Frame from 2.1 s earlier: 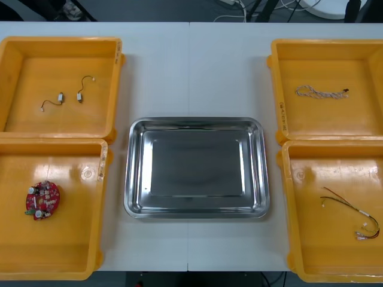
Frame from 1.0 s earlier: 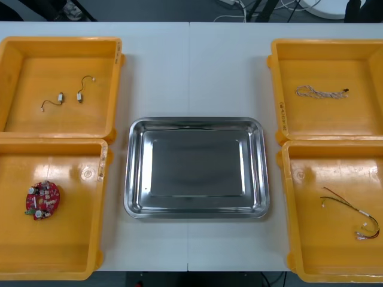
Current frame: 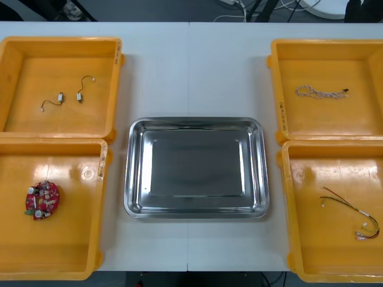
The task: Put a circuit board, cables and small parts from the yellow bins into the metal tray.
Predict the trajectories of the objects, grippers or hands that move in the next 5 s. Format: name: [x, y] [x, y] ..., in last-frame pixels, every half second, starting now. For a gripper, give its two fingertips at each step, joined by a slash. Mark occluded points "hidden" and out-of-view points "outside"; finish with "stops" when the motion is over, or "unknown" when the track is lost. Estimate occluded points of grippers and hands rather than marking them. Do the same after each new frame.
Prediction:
robot's left gripper: outside outside outside outside outside outside outside outside [7, 188]/outside [20, 200]/[6, 187] [23, 208]/[9, 193]
robot's right gripper: outside outside outside outside outside outside outside outside [379, 197]/outside [377, 207]/outside [371, 208]/outside

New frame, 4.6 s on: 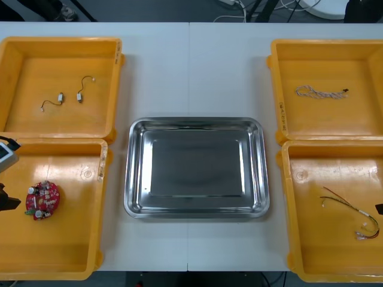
robot's left gripper: [20, 203]/[6, 189] [27, 209]/[13, 195] [18, 218]/[7, 201] [25, 214]/[14, 197] [27, 217]/[18, 199] [26, 222]/[18, 204] [28, 230]/[20, 213] [30, 224]/[22, 206] [35, 222]/[28, 205] [34, 218]/[30, 209] [32, 214]/[31, 212]
robot's right gripper: [376, 208]/outside [371, 210]/outside [365, 209]/[378, 195] [362, 213]/[375, 199] [357, 215]/[370, 202] [354, 218]/[366, 205] [354, 219]/[366, 206] [353, 219]/[366, 207] [358, 213]/[359, 213] stops

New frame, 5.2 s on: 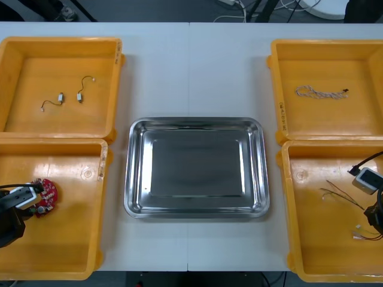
round red circuit board: [40, 197] [37, 193] [34, 188] [36, 178] [41, 168] [54, 156] [72, 149] [95, 148] [119, 147] [134, 157] [150, 167]
red, black and yellow wire harness: [355, 210] [367, 198] [378, 185] [379, 175] [371, 162] [347, 165] [329, 170] [323, 173] [317, 176] stops
robot's left gripper: [32, 214]/[31, 212] [31, 214]/[31, 212] [24, 206]/[23, 204] [21, 193]/[21, 191] [32, 187]/[30, 185] [46, 172]/[44, 170] [71, 167]/[69, 165] [95, 166]/[93, 165] [119, 169]/[117, 168] [136, 175]/[134, 174] [150, 182]/[148, 181]
robot's right gripper: [365, 214]/[366, 213] outside outside outside outside [349, 169]/[350, 169] [333, 177]/[333, 176] [329, 179]/[330, 179] stops

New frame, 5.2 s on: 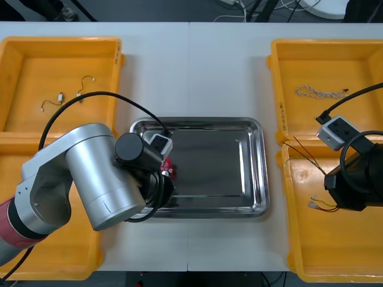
round red circuit board: [157, 170] [162, 178] [165, 181] [165, 181] [168, 182] stops
red, black and yellow wire harness: [317, 176] [317, 176] [317, 176] [317, 176] [317, 176] [317, 176] [305, 175] [276, 180] [250, 188] [237, 191] [232, 192]
robot's left gripper: [156, 186]/[154, 185] [164, 193]/[162, 192] [167, 197]/[165, 197] [167, 197]/[165, 196] [179, 198]/[161, 191] [180, 198]/[162, 192] [180, 197]/[161, 191] [179, 186]/[160, 181] [161, 172]/[141, 170] [123, 146]/[103, 147] [86, 132]/[65, 129]
robot's right gripper: [327, 180]/[328, 180] [327, 180]/[328, 180] [327, 180]/[327, 180] [327, 180]/[327, 180] [327, 180]/[327, 180] [327, 180]/[327, 180] [319, 180]/[319, 179] [282, 181]/[282, 180] [263, 192]/[264, 191] [249, 186]/[249, 185] [245, 187]/[245, 186]

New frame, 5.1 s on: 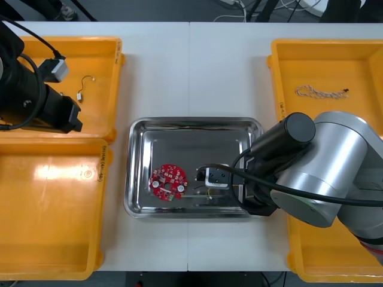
red, black and yellow wire harness: [230, 193] [223, 191] [220, 189] [227, 190] [229, 192] stops
robot's left gripper: [81, 128]/[60, 126] [60, 118]/[39, 114] [52, 109]/[32, 107] [47, 101]/[27, 100] [60, 104]/[41, 102] [63, 99]/[44, 98] [65, 98]/[47, 97] [70, 98]/[53, 98] [70, 99]/[53, 99] [70, 99]/[53, 99] [65, 99]/[61, 99]
robot's right gripper: [243, 186]/[243, 185] [236, 185]/[236, 184] [232, 182]/[232, 181] [239, 184]/[239, 183] [241, 188]/[241, 187] [242, 196]/[241, 177] [254, 203]/[253, 183] [259, 182]/[260, 161] [278, 154]/[285, 135] [313, 120]/[325, 104] [341, 103]/[355, 88]

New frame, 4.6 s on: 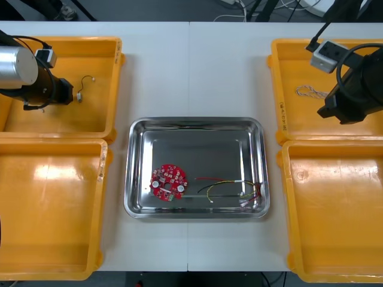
small silver component with short wire: [54, 101] hidden hidden [54, 96] [54, 90] [61, 81] hidden hidden hidden hidden hidden
robot's left gripper: [71, 99]/[54, 99] [65, 99]/[62, 99] [66, 99]/[63, 99] [67, 100]/[63, 99] [66, 96]/[62, 95] [76, 83]/[71, 81] [102, 88]/[98, 87] [128, 114]/[123, 113] [151, 133]/[147, 133] [167, 145]/[163, 145] [166, 151]/[162, 150]
robot's right gripper: [318, 114]/[331, 98] [348, 102]/[362, 88] [369, 104]/outside [365, 104]/[375, 92] [352, 101]/[361, 88] [345, 97]/[353, 82] [339, 94]/[346, 79] [339, 96]/[347, 83] [336, 94]/[345, 82] [331, 91]/[340, 79] [329, 94]/[338, 82]

